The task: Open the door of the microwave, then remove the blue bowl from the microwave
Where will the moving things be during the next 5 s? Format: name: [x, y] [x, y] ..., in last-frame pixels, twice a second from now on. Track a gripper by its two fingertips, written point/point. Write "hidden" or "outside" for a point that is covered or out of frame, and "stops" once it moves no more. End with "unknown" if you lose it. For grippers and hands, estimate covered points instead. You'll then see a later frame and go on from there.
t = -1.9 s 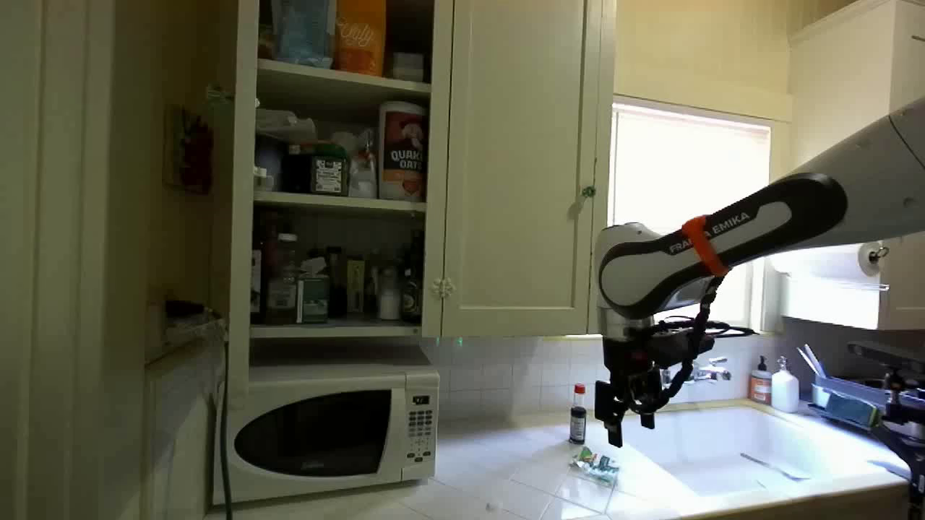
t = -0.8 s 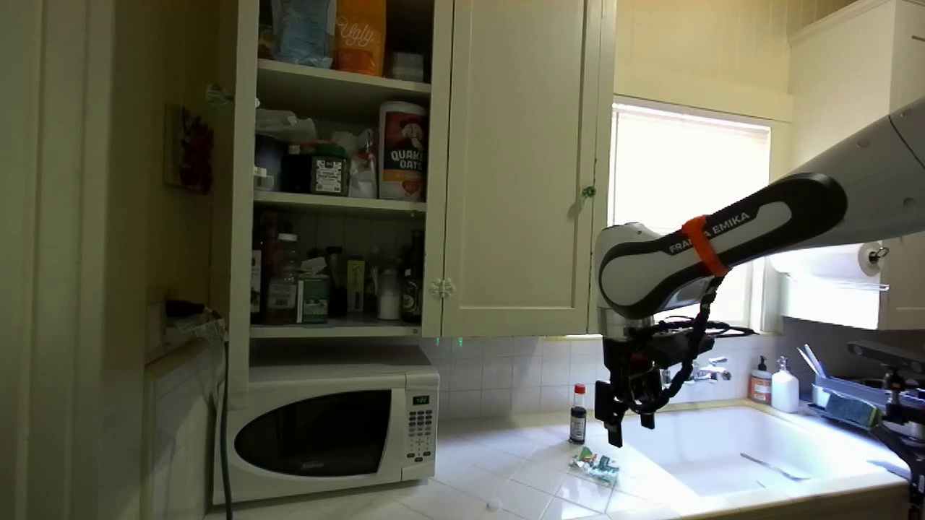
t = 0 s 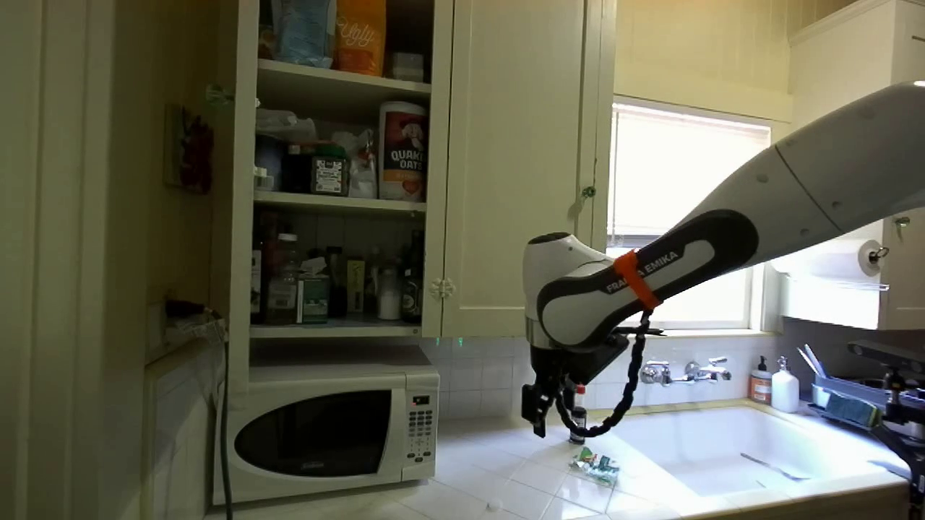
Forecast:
gripper: [567, 408]/[541, 433] [541, 402]/[515, 428] [519, 400]/[489, 423] [452, 390]/[423, 417] [431, 402]/[402, 431] [423, 402]/[390, 429] [409, 407]/[370, 422] [412, 415]/[373, 425] [429, 411]/[391, 417] [430, 413]/[392, 417] [446, 453]/[407, 461]

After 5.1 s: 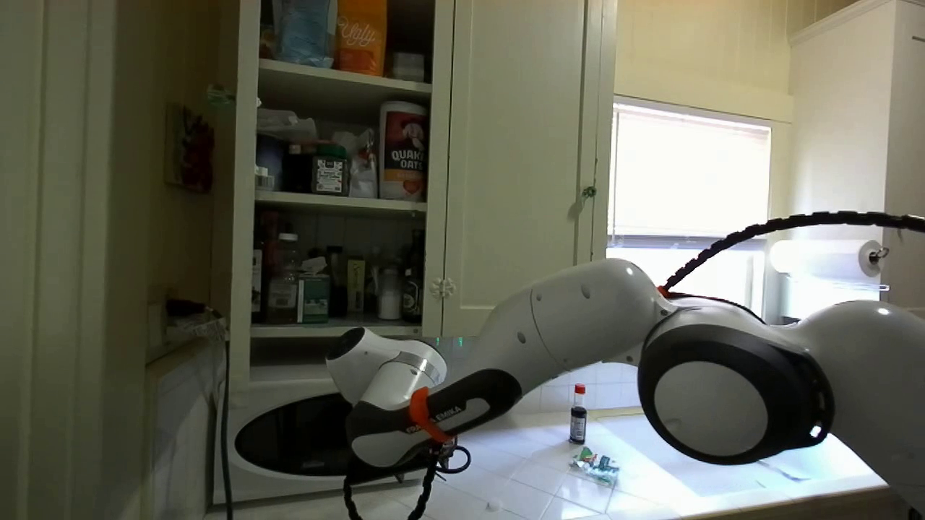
white microwave door: [312, 436] [312, 436] [312, 436] [312, 436] [312, 436] [312, 436] [312, 436] [314, 438] [318, 442] [318, 452] [316, 462]
gripper: [446, 466]/[405, 475] [439, 462]/[399, 479] [420, 461]/[383, 483] [419, 440]/[382, 457] [418, 428]/[381, 441] [423, 421]/[386, 431] [428, 429]/[391, 432] [433, 434]/[397, 433] [437, 435]/[400, 434] [432, 458]/[408, 459] [431, 478]/[400, 481]

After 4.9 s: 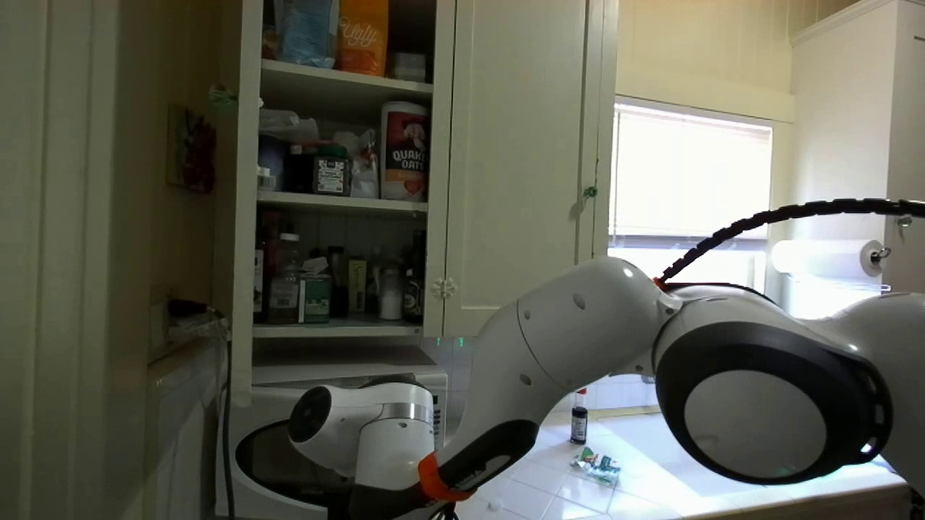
white microwave door: [317, 462] [315, 463] [314, 467] [314, 467] [314, 467] [314, 467] [314, 467] [314, 467] [309, 471] [291, 476] [285, 478]
gripper: [427, 476]/[403, 479] [436, 477]/[394, 481] [430, 487]/[383, 488] outside outside [543, 519]/outside [517, 484]/[473, 491] [481, 453]/[438, 451] [449, 456]/[408, 450] [430, 488]/[386, 484] [431, 452]/[391, 446]

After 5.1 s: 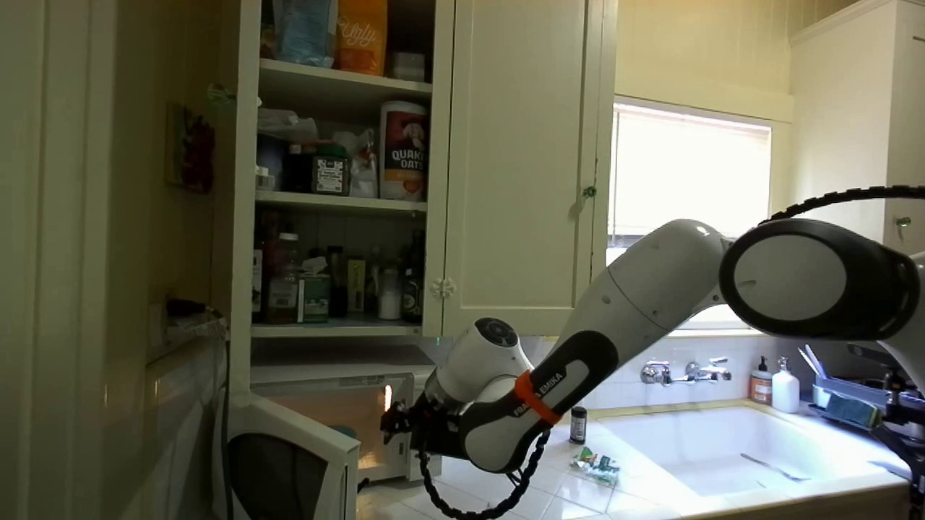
white microwave door: [285, 478] [285, 478] [285, 478] [285, 478] [280, 479] [277, 480] [279, 480] [277, 480] [273, 480] stops
blue bowl: [331, 445] [331, 445] [331, 445] [331, 445] [331, 445] hidden hidden hidden hidden [325, 447] [344, 459]
gripper: [427, 448]/[387, 441] [422, 439]/[383, 431] [387, 439]/[351, 424] [382, 442]/[347, 424] [369, 449]/[339, 422] [360, 450]/[336, 420] [357, 456]/[341, 434] [351, 454]/[348, 450] [342, 447]/[341, 446] [347, 453]/[346, 452] [373, 460]/[371, 459]

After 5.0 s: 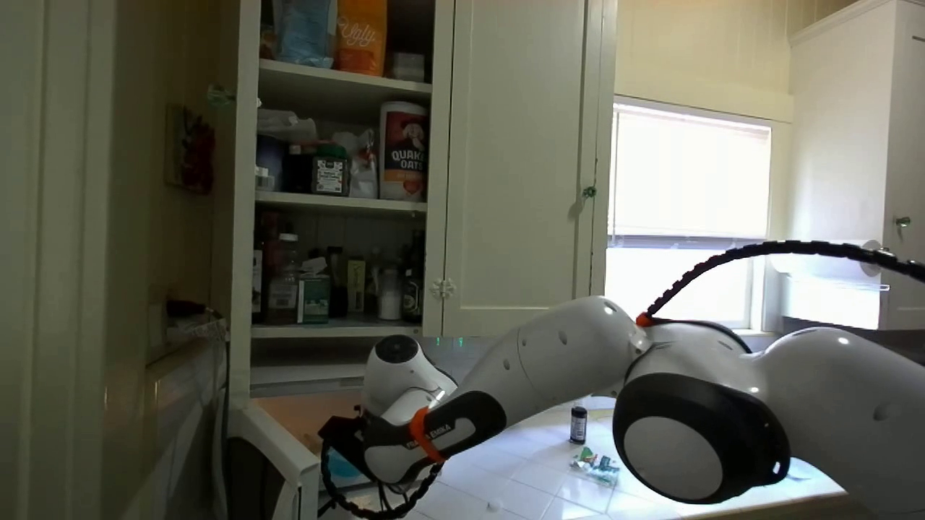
blue bowl: [344, 459] hidden hidden hidden [490, 514] [498, 512] [504, 478] [531, 458] [557, 460] [563, 481] [566, 481]
gripper: [373, 460]/[371, 459] [388, 476]/[387, 475] [389, 479]/[388, 478] [427, 509]/[426, 508] outside outside [511, 479]/[511, 477] [544, 469]/[543, 468] [563, 469]/[563, 468] [579, 490]/[578, 488] [586, 492]/[579, 473]

